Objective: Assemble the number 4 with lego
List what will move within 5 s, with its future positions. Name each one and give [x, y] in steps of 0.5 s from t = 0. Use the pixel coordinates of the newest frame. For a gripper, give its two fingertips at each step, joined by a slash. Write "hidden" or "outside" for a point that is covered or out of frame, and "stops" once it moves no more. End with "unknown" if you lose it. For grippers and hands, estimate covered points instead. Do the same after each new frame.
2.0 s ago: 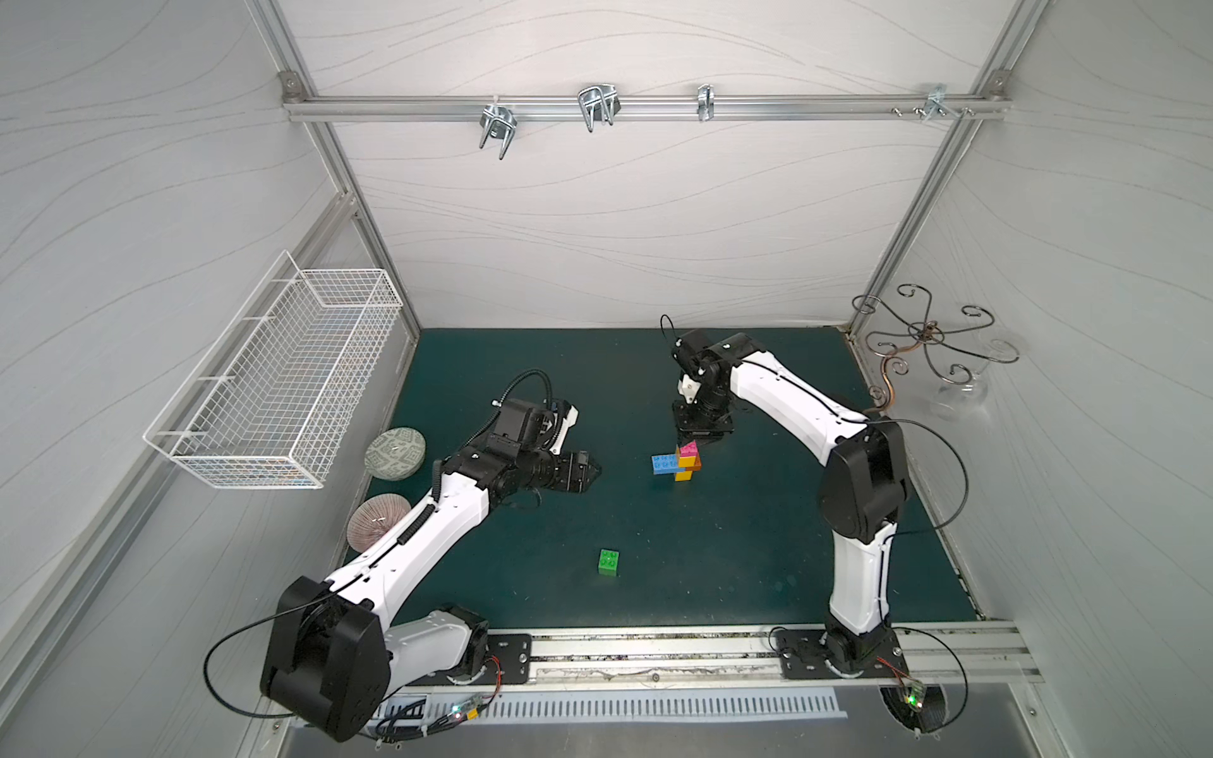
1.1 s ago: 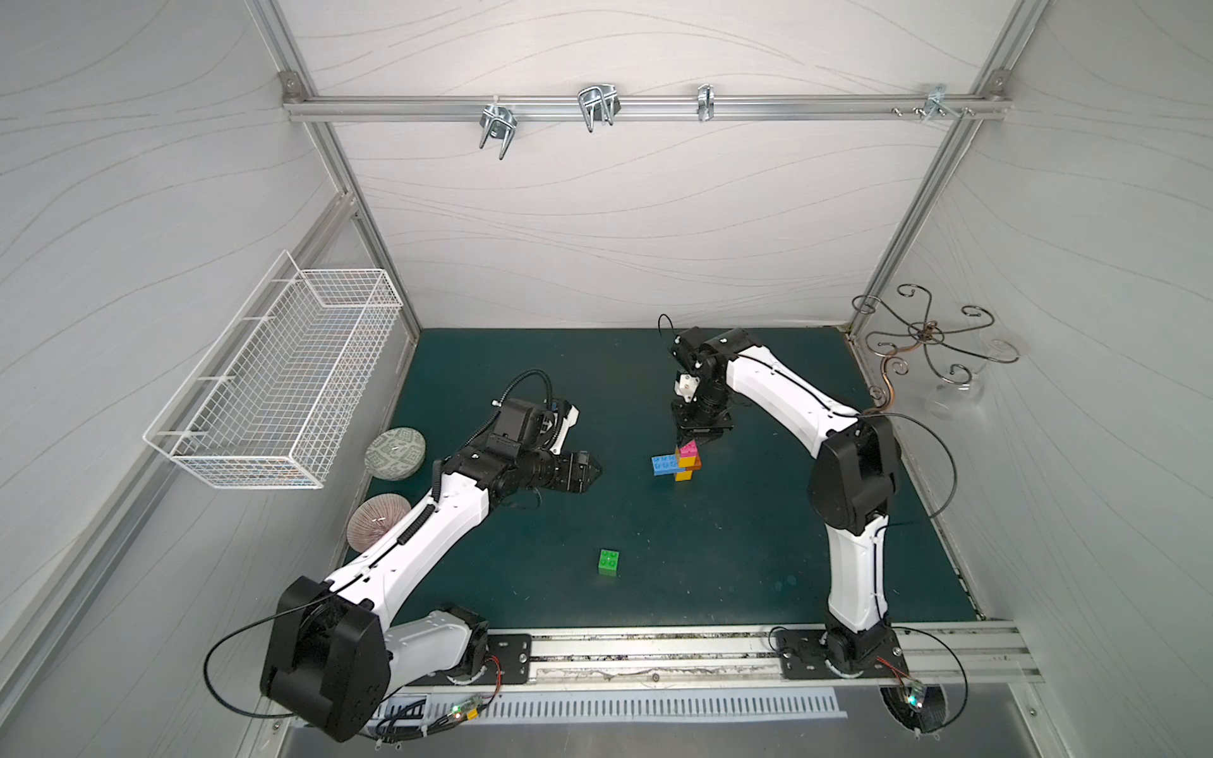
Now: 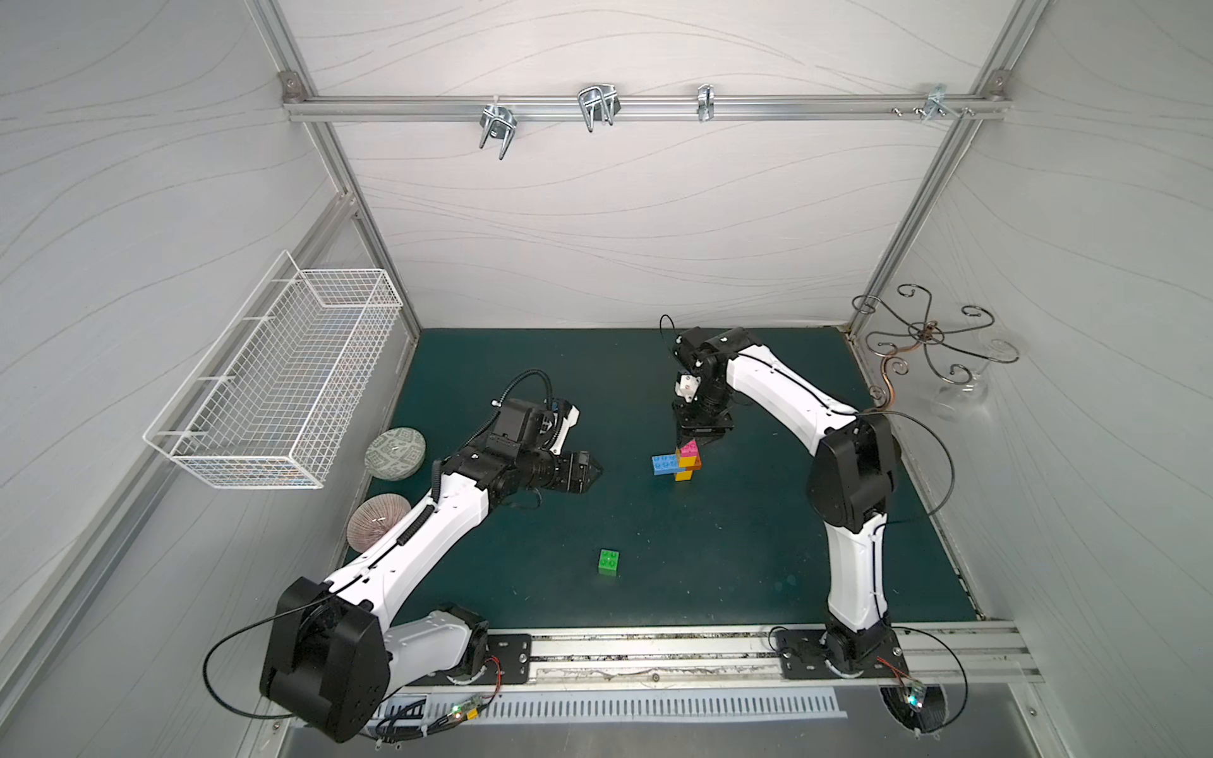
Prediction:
green lego brick: [608, 561] [608, 561] [608, 561] [608, 561] [608, 561] [608, 561] [608, 561] [610, 556] [619, 524] [636, 461] [647, 455]
left gripper: [597, 478]/[601, 466] [596, 478]/[601, 466] [599, 498]/[605, 483] [588, 565]/[622, 561] [590, 567]/[623, 564] [592, 568]/[623, 566] [595, 566]/[621, 565] [599, 559]/[622, 559] [608, 526]/[630, 526] [625, 462]/[648, 461] [636, 453]/[659, 451]
right gripper: [679, 443]/[697, 443] [674, 439]/[699, 438] [671, 428]/[697, 428] [694, 472]/[696, 445] [703, 474]/[709, 448] [710, 475]/[718, 448] [714, 472]/[723, 446] [717, 470]/[727, 445] [714, 465]/[724, 442] [701, 447]/[713, 428] [696, 438]/[707, 421]

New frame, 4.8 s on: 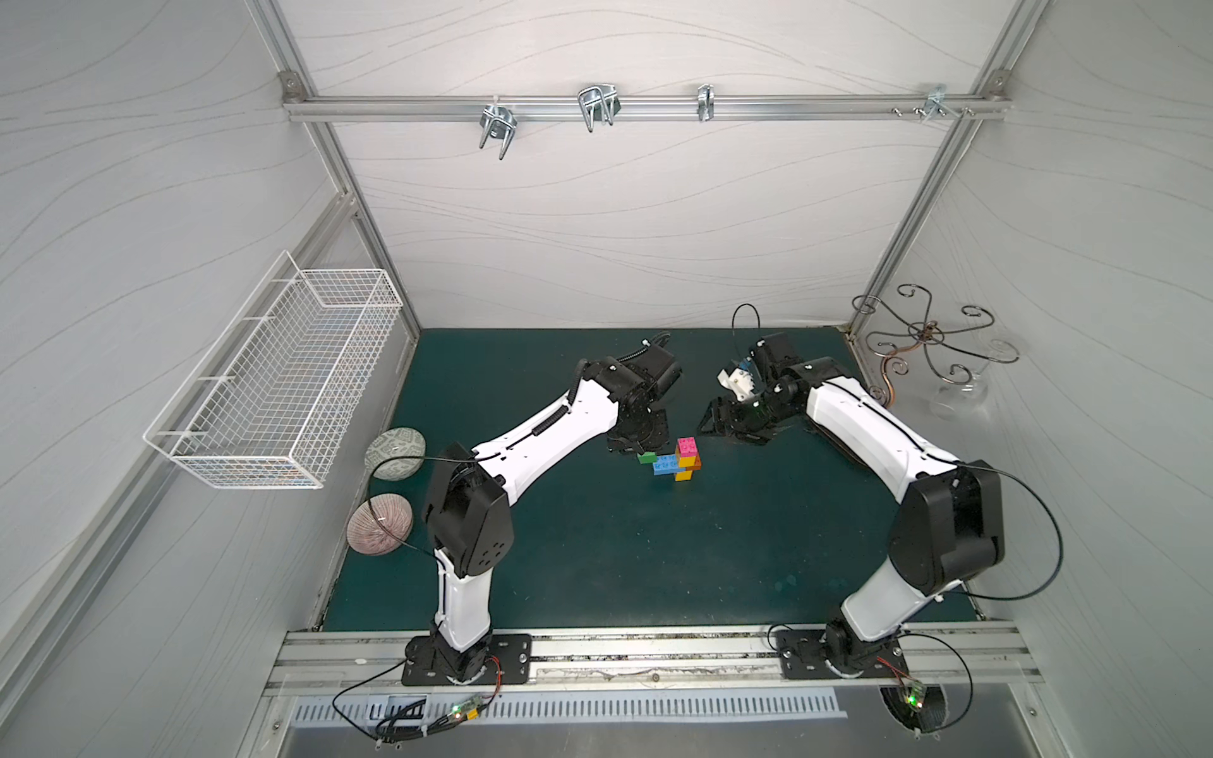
right gripper: [697, 436]/[709, 419] [694, 441]/[703, 426] [691, 446]/[697, 432] [690, 449]/[694, 436] [689, 449]/[692, 436] stops

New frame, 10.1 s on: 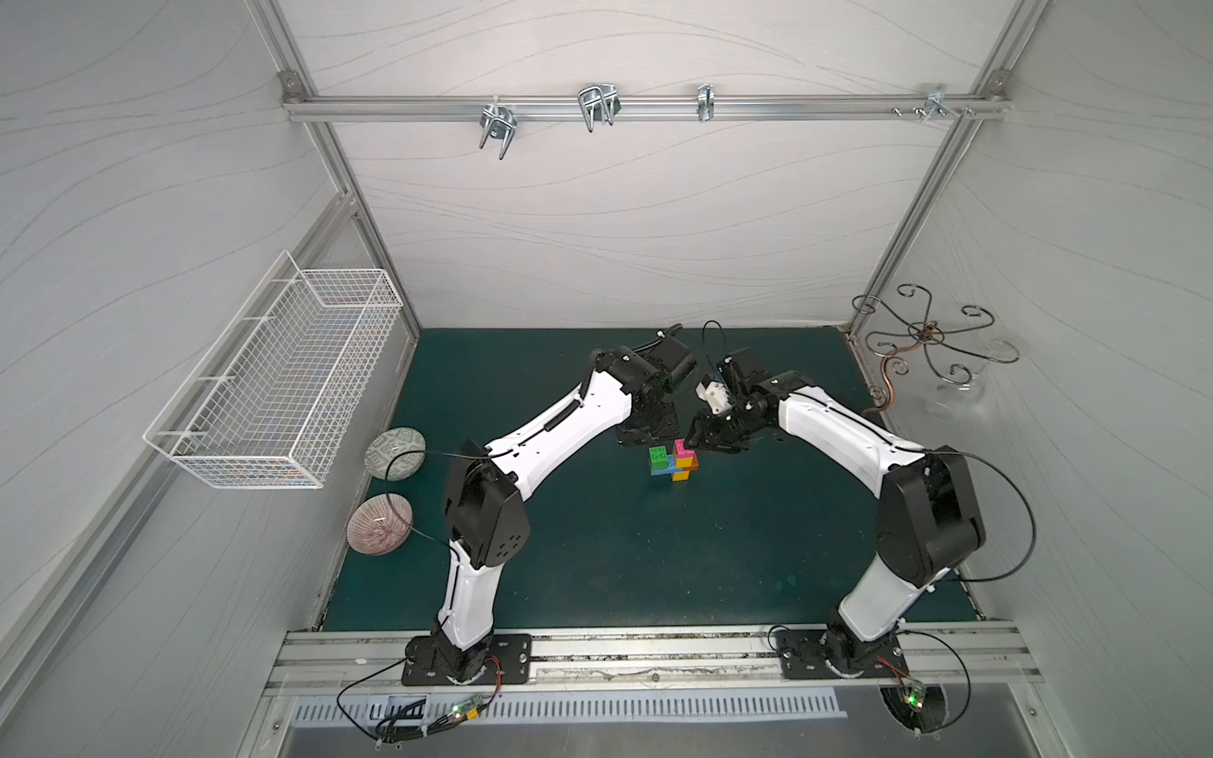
left gripper: [629, 445]/[667, 443] [614, 451]/[650, 449] [605, 455]/[641, 451] [582, 474]/[616, 464] [563, 492]/[596, 479] [557, 497]/[589, 482] [557, 496]/[589, 479] [557, 495]/[589, 478] [557, 493]/[589, 476] [557, 493]/[589, 474] [571, 477]/[585, 461]
right gripper: [688, 451]/[688, 438] [686, 451]/[688, 436] [682, 443]/[686, 426] [679, 445]/[684, 426] [667, 464]/[666, 448] [659, 469]/[659, 454] [656, 467]/[660, 451] [656, 463]/[664, 449] [653, 465]/[665, 452] [660, 468]/[672, 453] [677, 467]/[682, 448]

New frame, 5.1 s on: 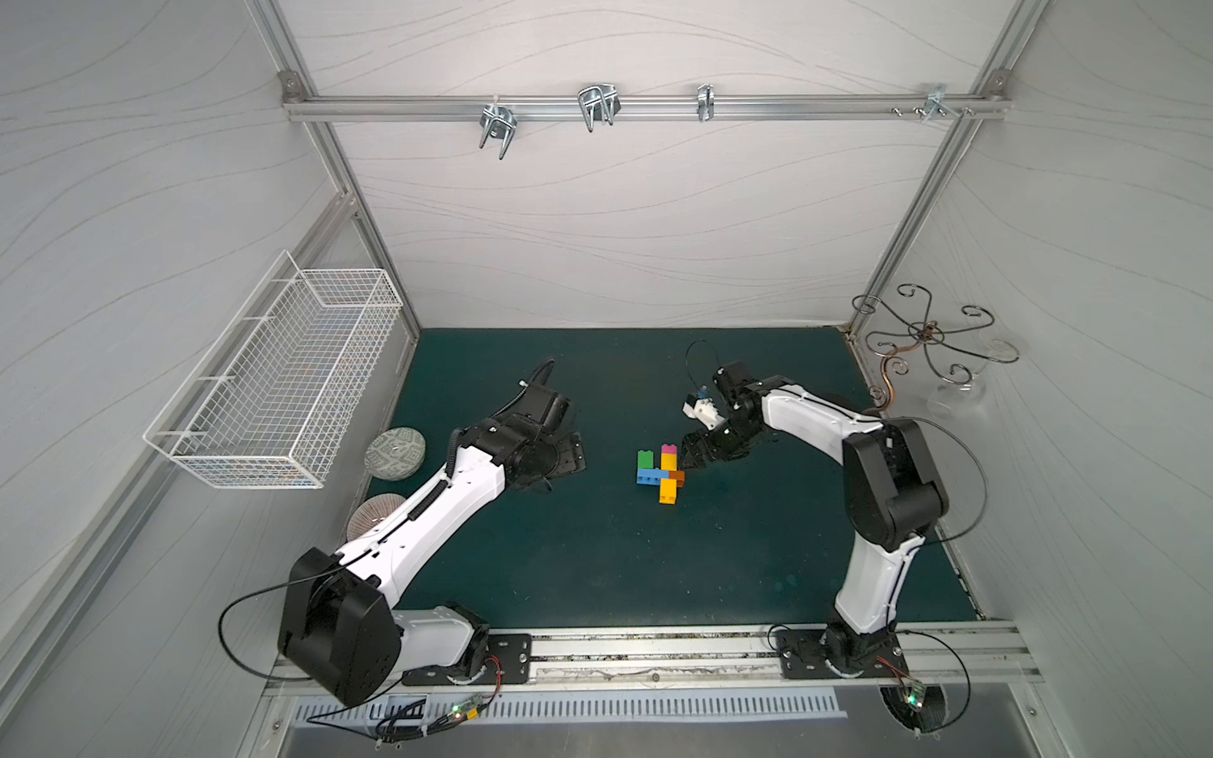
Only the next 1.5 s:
left gripper: [574, 474]/[584, 459] [523, 481]/[534, 468] [519, 464]/[529, 453] [514, 460]/[525, 449]
right gripper: [680, 466]/[684, 447] [730, 455]/[726, 438] [749, 460]/[747, 445] [758, 451]/[756, 434]

